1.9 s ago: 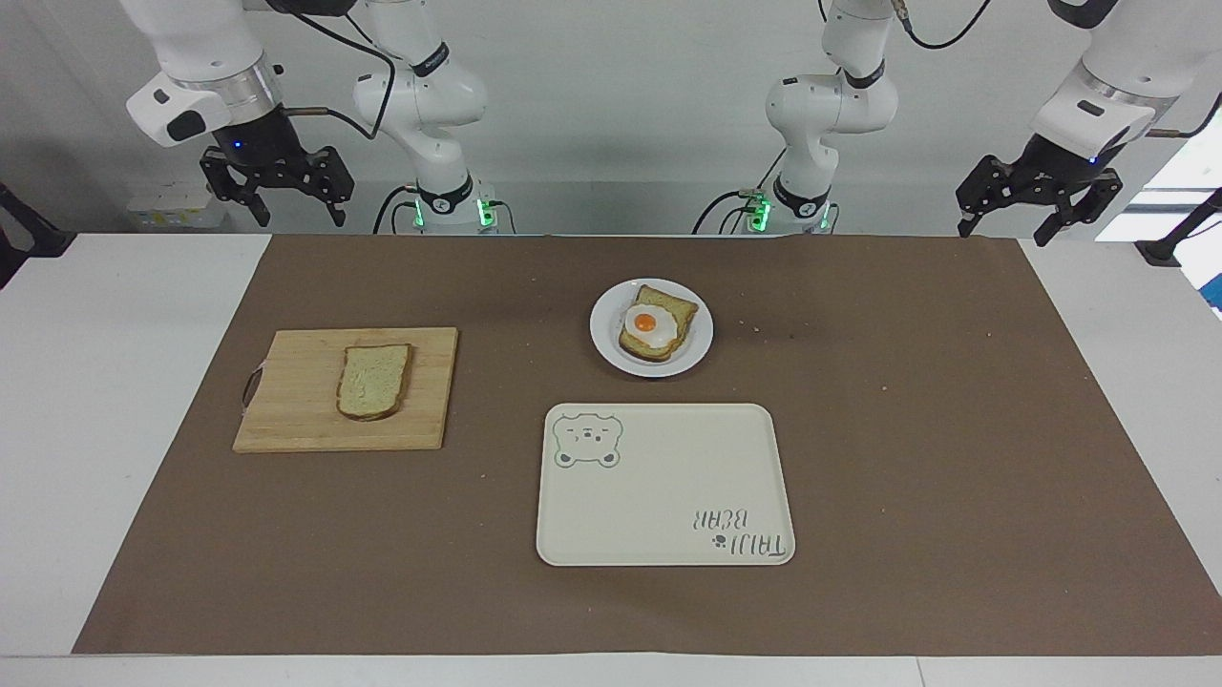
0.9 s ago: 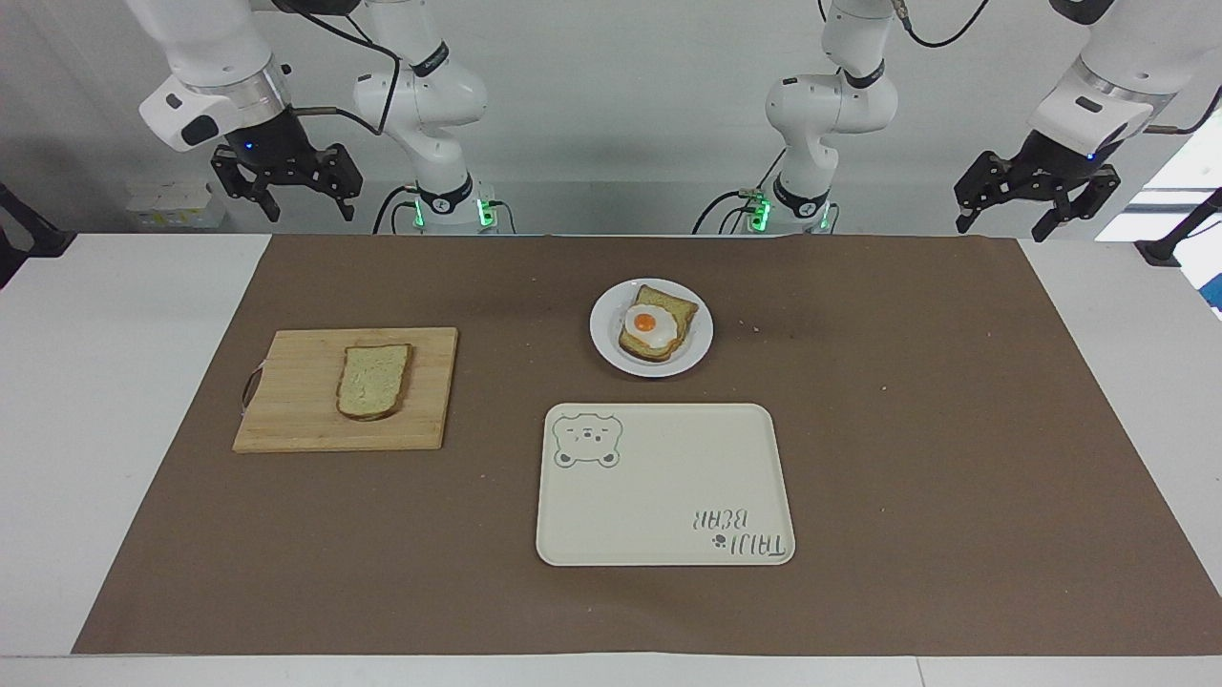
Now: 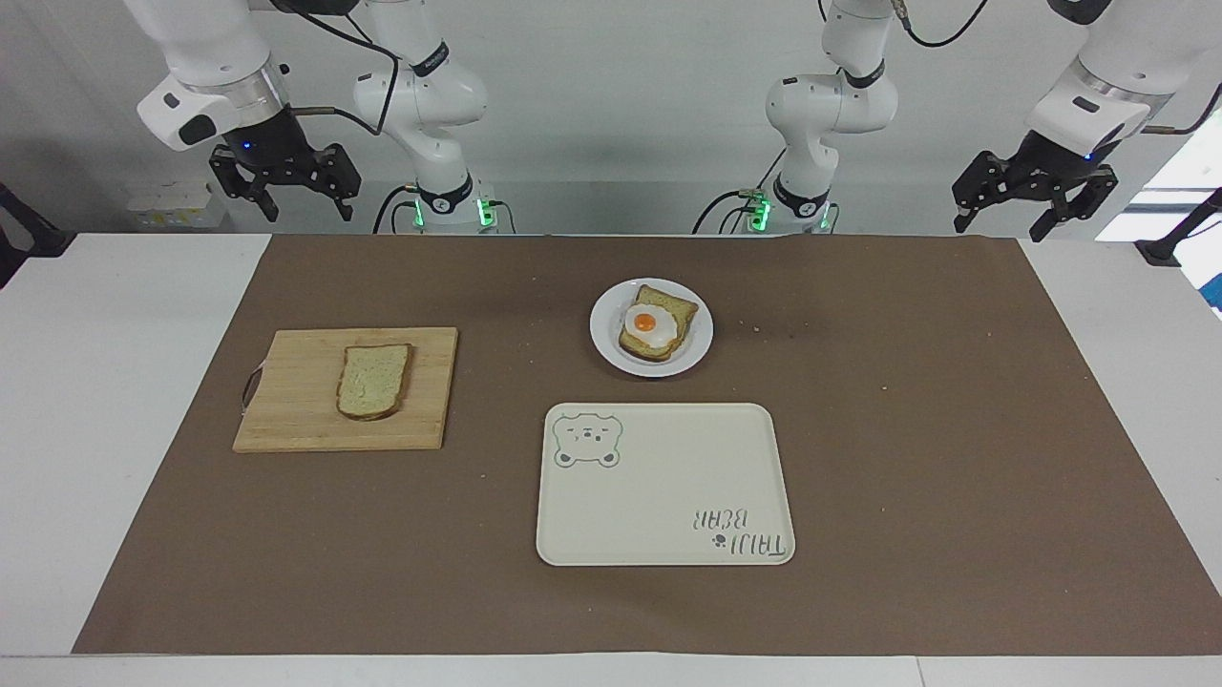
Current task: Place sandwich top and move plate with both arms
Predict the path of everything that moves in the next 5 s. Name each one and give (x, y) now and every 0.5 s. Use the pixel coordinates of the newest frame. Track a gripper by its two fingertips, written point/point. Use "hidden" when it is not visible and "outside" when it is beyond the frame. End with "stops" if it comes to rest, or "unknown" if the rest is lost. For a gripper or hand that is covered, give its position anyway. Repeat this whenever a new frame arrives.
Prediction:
robot's right gripper: (276, 216)/(345, 216) (272, 216)/(341, 216) (280, 237)/(348, 237) (281, 237)/(349, 237) (293, 264)/(359, 262) (313, 313)/(375, 312) (325, 363)/(383, 362) (325, 374)/(377, 374) (325, 379)/(377, 378) (325, 382)/(375, 380) (336, 385)/(369, 383)

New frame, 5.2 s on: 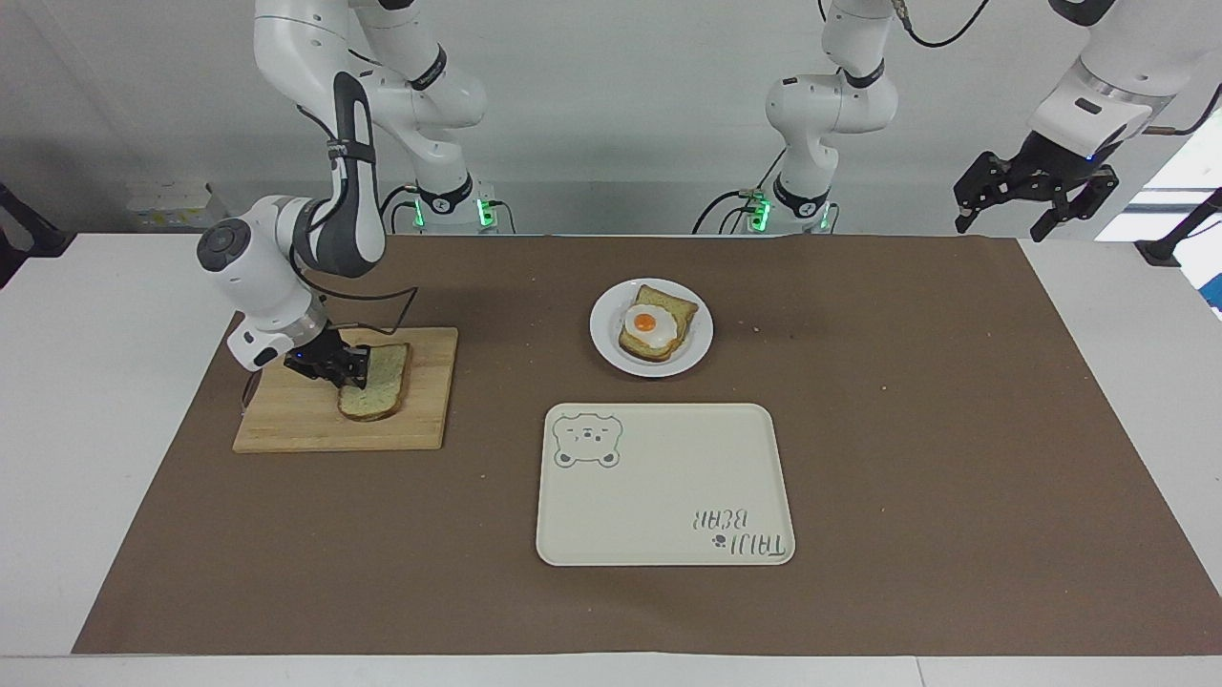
plain bread slice: (374, 380) (376, 382) (379, 385) (398, 373) (459, 359) (503, 349) (565, 336) (619, 331) (662, 332) (674, 333) (661, 334)
robot's right gripper: (342, 385)/(363, 384) (348, 385)/(351, 385) (347, 386)/(350, 386) (366, 368)/(368, 367) (429, 358)/(431, 357) (474, 349)/(476, 348) (534, 332)/(537, 331) (596, 322)/(599, 321) (641, 321)/(644, 320) (647, 332)/(649, 331) (631, 339)/(633, 339)

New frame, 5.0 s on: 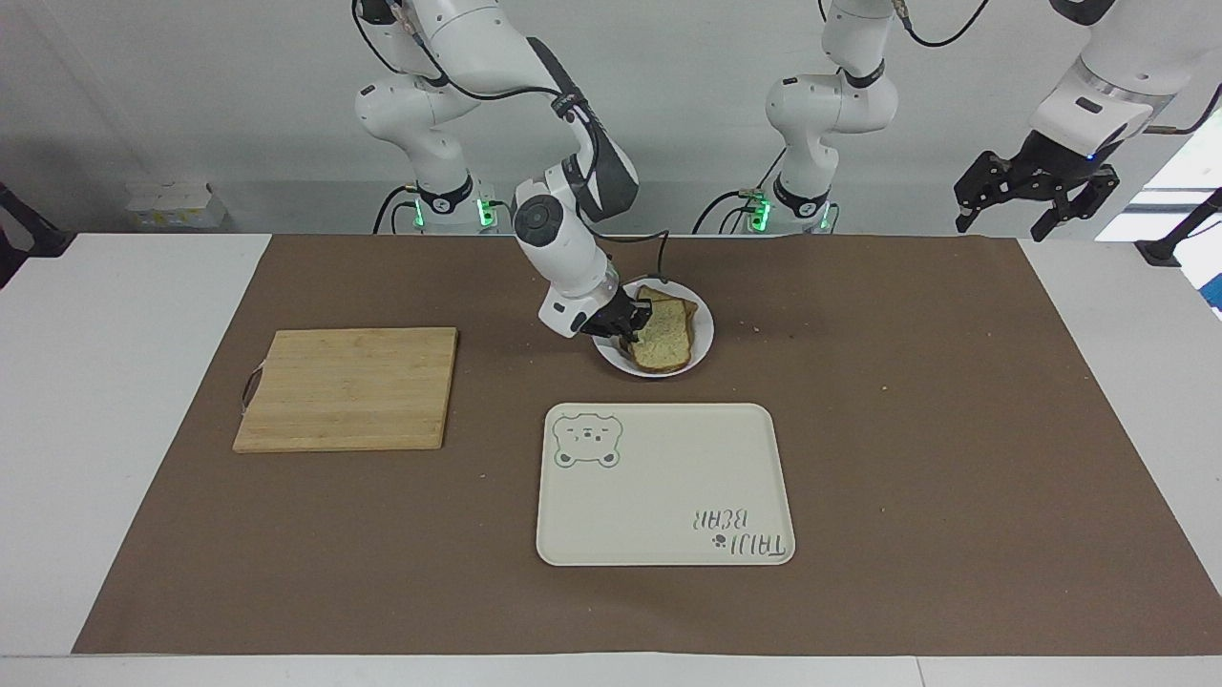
robot's left gripper: (964, 227)/(1034, 234) (964, 227)/(1034, 234) (961, 225)/(1030, 232) (940, 224)/(1006, 236) (872, 266)/(922, 285) (817, 303)/(850, 327) (777, 310)/(794, 338) (734, 311)/(745, 339) (720, 320)/(728, 341) (708, 317)/(715, 336) (703, 328)/(705, 334)
robot's right gripper: (630, 339)/(633, 339) (614, 345)/(637, 339) (554, 369)/(603, 359) (483, 368)/(537, 361) (429, 346)/(488, 343) (379, 294)/(439, 294) (333, 252)/(397, 255) (301, 243)/(369, 243) (288, 220)/(359, 218) stops

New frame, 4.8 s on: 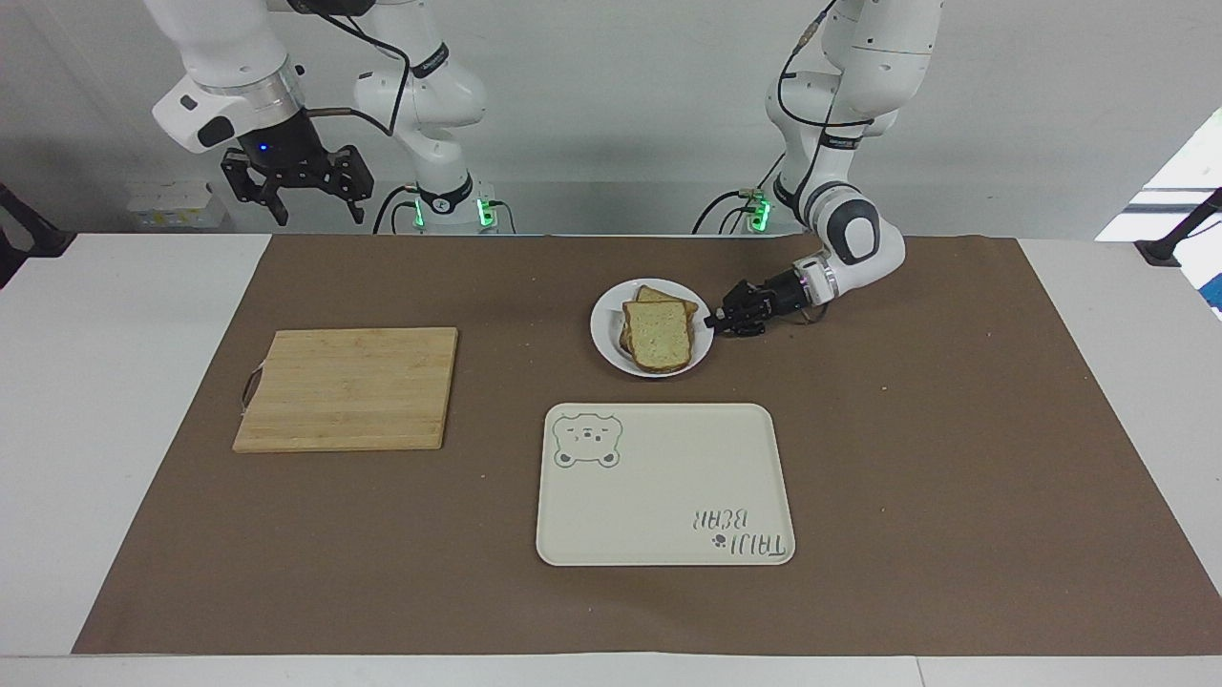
plain bread slice: (659, 336) (659, 336) (660, 335) (668, 349) (683, 399) (687, 462) (686, 475) stops
round white plate: (651, 328) (651, 328) (652, 327) (658, 341) (671, 390) (677, 450) (676, 465) stops
toast with fried egg: (657, 324) (657, 324) (657, 323) (662, 336) (675, 384) (681, 445) (680, 459) stops
robot's left gripper: (706, 326)/(709, 334) (703, 329)/(705, 334) (703, 332)/(704, 333) (710, 339)/(711, 340) (732, 387)/(733, 388) (738, 447)/(738, 448) (735, 457)/(737, 459) (752, 438)/(782, 457) (856, 364)/(913, 392) (973, 274)/(1047, 296) (1004, 209)/(1081, 221)

